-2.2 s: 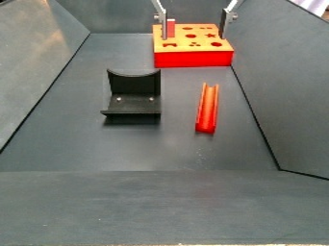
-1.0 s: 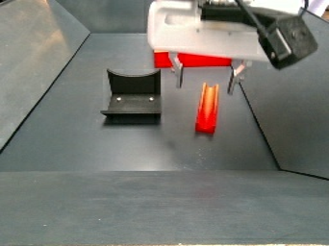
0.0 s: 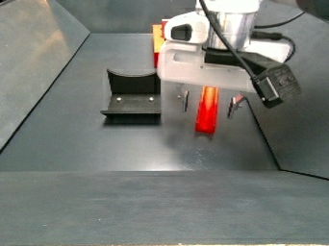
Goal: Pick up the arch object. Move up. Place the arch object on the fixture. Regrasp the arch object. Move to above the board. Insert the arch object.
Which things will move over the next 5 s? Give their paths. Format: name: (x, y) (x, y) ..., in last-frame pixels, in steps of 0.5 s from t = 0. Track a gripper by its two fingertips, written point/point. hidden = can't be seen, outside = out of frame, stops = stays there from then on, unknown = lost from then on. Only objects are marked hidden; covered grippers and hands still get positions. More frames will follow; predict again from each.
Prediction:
red arch object: (207, 108) (207, 108) (208, 108) (209, 107) (207, 103) (208, 91) (212, 69) (207, 46) (197, 22) (182, 6) (161, 2)
gripper: (187, 110)/(226, 116) (187, 118)/(225, 123) (198, 119)/(215, 121) (197, 118)/(214, 120) (196, 117)/(213, 119) (197, 102)/(215, 104) (198, 84)/(218, 87) (202, 60)/(224, 63) (194, 31)/(216, 35) (169, 15)/(190, 19) (149, 8)/(170, 14)

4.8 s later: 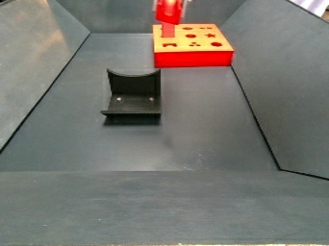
red arch object: (170, 2) (149, 1) (142, 14) (134, 14) (134, 31) (134, 50) (134, 73) (134, 78) stops
gripper: (156, 10)/(177, 15) (138, 7)/(159, 13) (131, 31)/(152, 34) (122, 32)/(144, 32) (122, 37)/(142, 36) (125, 67)/(144, 66) (126, 94)/(142, 93) (118, 97)/(148, 96) (110, 79)/(149, 79) (105, 55)/(148, 54) (101, 16)/(144, 14)

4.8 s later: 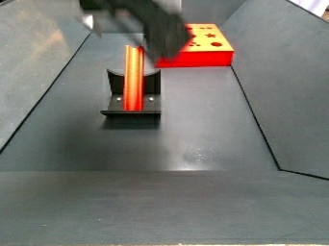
red arch object: (134, 78) (134, 78) (134, 78) (134, 78) (134, 78) (134, 78) (134, 78) (134, 78) (134, 75) (135, 73) (135, 59)
gripper: (101, 33)/(145, 32) outside outside outside outside outside outside (110, 13)/(153, 9) (114, 45)/(153, 42) (123, 64)/(145, 63) (126, 42)/(143, 42)

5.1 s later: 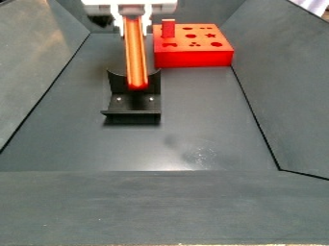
red arch object: (135, 53) (135, 18) (134, 0) hidden hidden hidden (172, 0) (173, 4) (173, 11) (171, 20) (169, 22)
gripper: (126, 36)/(143, 36) (126, 1)/(144, 2) outside outside outside outside outside outside outside (164, 2)/(178, 2) (164, 3)/(177, 3)

